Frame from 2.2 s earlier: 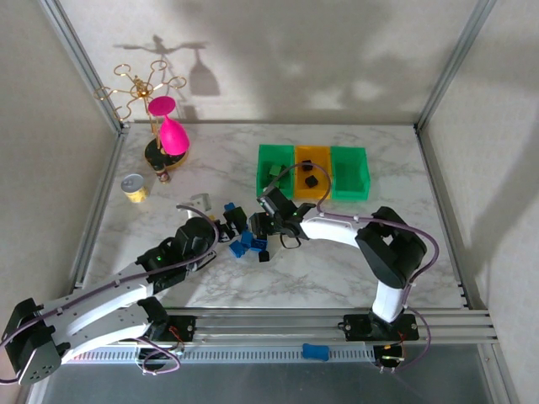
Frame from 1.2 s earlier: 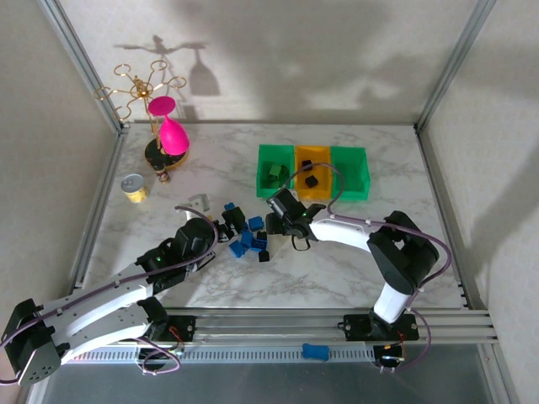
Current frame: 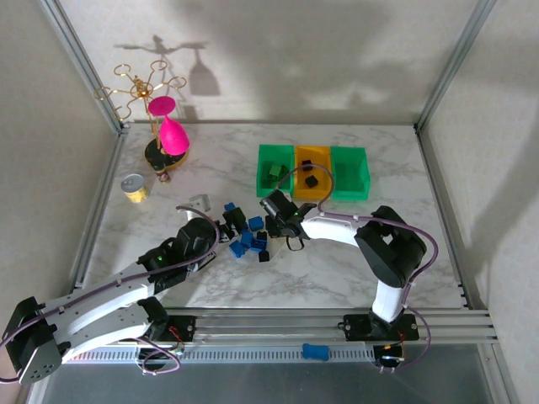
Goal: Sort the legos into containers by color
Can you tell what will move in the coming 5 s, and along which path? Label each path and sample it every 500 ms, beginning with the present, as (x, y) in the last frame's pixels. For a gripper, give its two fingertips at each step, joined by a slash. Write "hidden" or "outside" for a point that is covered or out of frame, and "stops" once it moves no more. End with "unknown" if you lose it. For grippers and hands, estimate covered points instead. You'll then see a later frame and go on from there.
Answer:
black lego brick: (273, 232) hidden hidden (308, 172) hidden (309, 170) (309, 170) (309, 170) (309, 170) (309, 170) hidden
robot's left gripper: (211, 217)/(237, 209) (217, 214)/(243, 207) (231, 204)/(258, 199) (233, 203)/(260, 198) (232, 201)/(259, 197) (221, 208)/(247, 202) (212, 214)/(238, 207) stops
robot's right gripper: (273, 226)/(280, 226) (290, 201)/(296, 202) (309, 175)/(315, 176) (305, 169)/(313, 170) (306, 168)/(318, 170) (278, 208)/(293, 207) (256, 230)/(274, 228) (254, 233)/(271, 230) (258, 233)/(272, 231) (260, 232)/(269, 231) (268, 218)/(277, 218)

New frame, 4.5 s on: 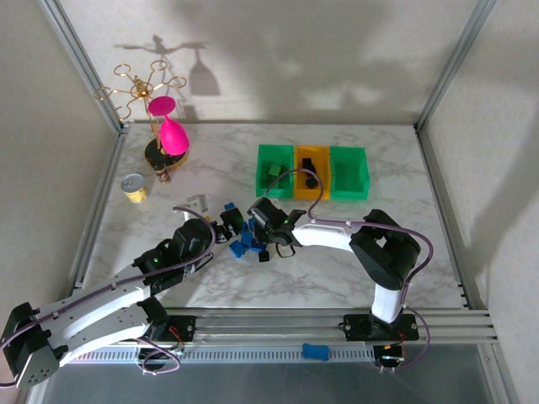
black lego brick: (262, 236) hidden hidden hidden hidden hidden hidden (303, 179) stops
robot's left gripper: (209, 217)/(235, 209) (211, 216)/(237, 209) (223, 208)/(250, 202) (229, 203)/(256, 198) (230, 202)/(256, 197) (224, 202)/(251, 196) (208, 216)/(235, 208) (203, 221)/(229, 212) (202, 221)/(228, 213) (202, 221)/(228, 213) (209, 212)/(236, 204)
robot's right gripper: (260, 232)/(269, 231) (269, 218)/(278, 218) (303, 189)/(313, 191) (308, 167)/(317, 169) (305, 159)/(317, 161) (291, 176)/(305, 177) (262, 226)/(279, 223) (256, 251)/(274, 247) (258, 255)/(272, 252) (264, 255)/(273, 253) (282, 218)/(292, 218)

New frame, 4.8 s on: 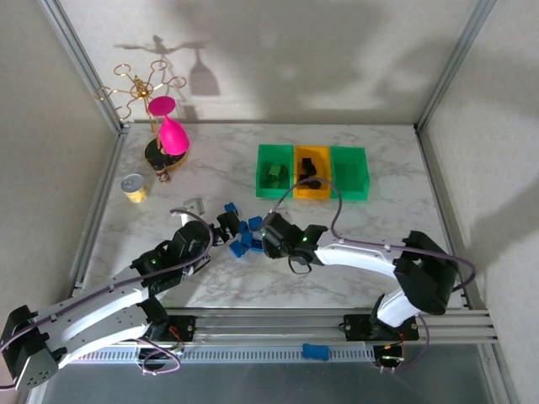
robot's left gripper: (204, 221)/(231, 212) (219, 206)/(246, 200) (225, 203)/(252, 197) (224, 203)/(252, 197) (221, 201)/(248, 195) (206, 215)/(232, 207) (199, 220)/(224, 211) stops
robot's right gripper: (269, 243)/(279, 242) (294, 190)/(303, 190) (302, 165)/(312, 166) (302, 161)/(314, 162) (295, 171)/(310, 171) (266, 221)/(282, 217) (254, 248)/(273, 238) (251, 251)/(267, 238) (250, 255)/(261, 245) (254, 251)/(260, 246) (262, 234)/(269, 230)

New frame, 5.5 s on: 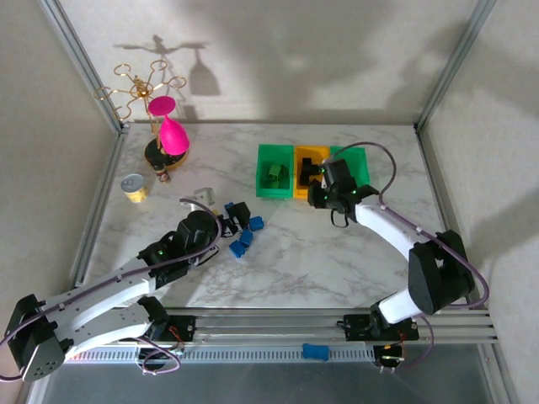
robot's left gripper: (217, 211)/(243, 204) (229, 204)/(255, 199) (231, 203)/(257, 198) (230, 202)/(257, 198) (219, 206)/(246, 200) (202, 219)/(229, 210) (192, 223)/(218, 212) (186, 225)/(210, 212) (179, 225)/(203, 210) stops
robot's right gripper: (312, 196)/(321, 196) (333, 172)/(341, 174) (344, 170)/(353, 173) (343, 163)/(356, 167) (307, 182)/(323, 183) (258, 231)/(276, 228) (234, 249)/(251, 242) (227, 249)/(241, 243) (228, 256)/(238, 251) (224, 251)/(233, 247) (228, 249)/(236, 245)

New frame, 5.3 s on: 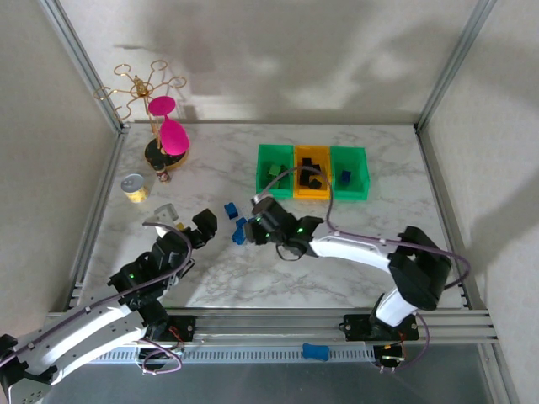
robot's left gripper: (182, 223)/(207, 210) (213, 207)/(240, 201) (236, 200)/(263, 197) (236, 200)/(263, 197) (224, 200)/(251, 196) (202, 212)/(228, 204) (193, 215)/(220, 205) (190, 216)/(217, 205) (190, 217)/(217, 206) (195, 217)/(221, 207) (216, 209)/(242, 203)
robot's right gripper: (249, 229)/(258, 226) (331, 178)/(341, 181) (349, 167)/(358, 170) (345, 161)/(358, 165) (315, 165)/(332, 168) (266, 213)/(284, 210) (251, 233)/(270, 228) (248, 223)/(266, 219) (253, 222)/(264, 219) (264, 214)/(275, 212) (310, 187)/(322, 189)

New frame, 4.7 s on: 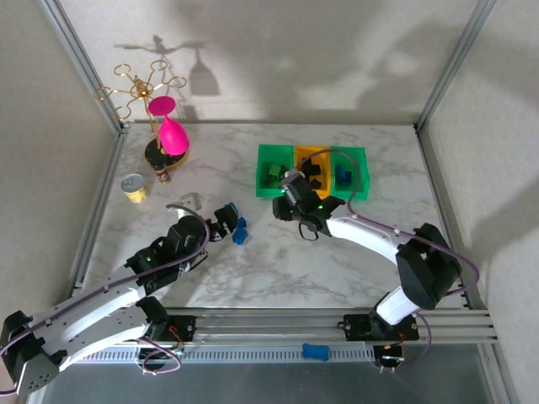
robot's left gripper: (202, 216)/(229, 207) (224, 206)/(251, 201) (234, 200)/(262, 197) (235, 199)/(263, 196) (228, 195)/(255, 191) (204, 212)/(231, 204) (186, 219)/(212, 208) (185, 220)/(211, 208) (186, 221)/(213, 210) stops
robot's right gripper: (279, 205)/(291, 205) (323, 177)/(335, 179) (343, 155)/(354, 159) (340, 154)/(354, 159) (327, 157)/(343, 160) (275, 204)/(292, 203) (240, 231)/(259, 226) (230, 235)/(251, 231) (242, 237)/(258, 234) (245, 235)/(255, 233) (251, 230)/(260, 228)

